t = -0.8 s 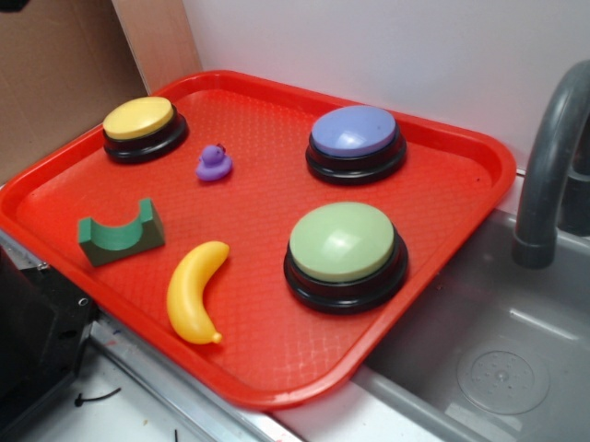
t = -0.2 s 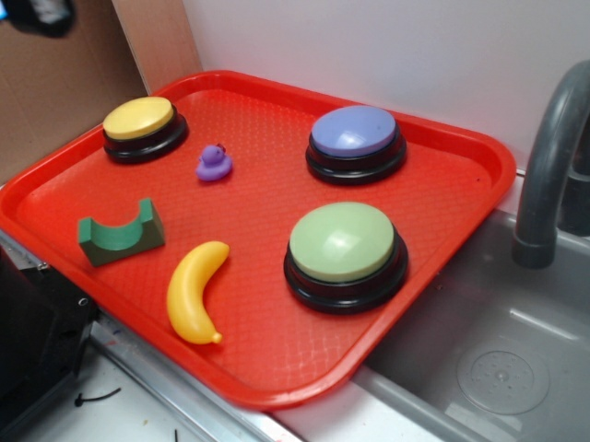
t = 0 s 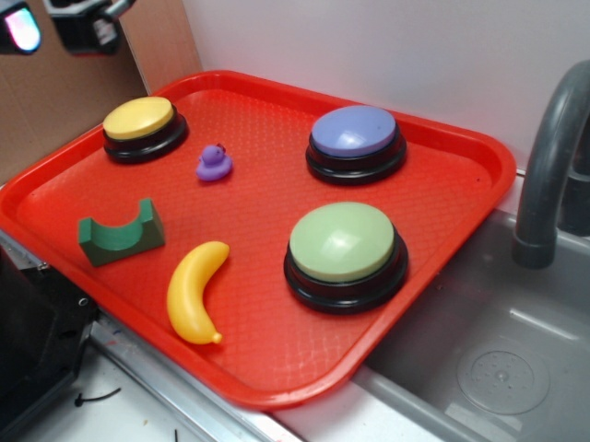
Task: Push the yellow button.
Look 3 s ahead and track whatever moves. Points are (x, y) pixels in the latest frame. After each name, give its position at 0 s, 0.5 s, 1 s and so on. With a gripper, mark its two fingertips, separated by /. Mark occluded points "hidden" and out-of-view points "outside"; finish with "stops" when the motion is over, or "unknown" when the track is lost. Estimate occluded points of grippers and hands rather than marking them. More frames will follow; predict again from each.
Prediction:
robot's right gripper: (32, 51)/(99, 52) (65, 74)/(133, 56) (102, 103)/(163, 89) (116, 122)/(175, 113) (97, 114)/(159, 107) (65, 70)/(132, 62) (60, 48)/(131, 40)

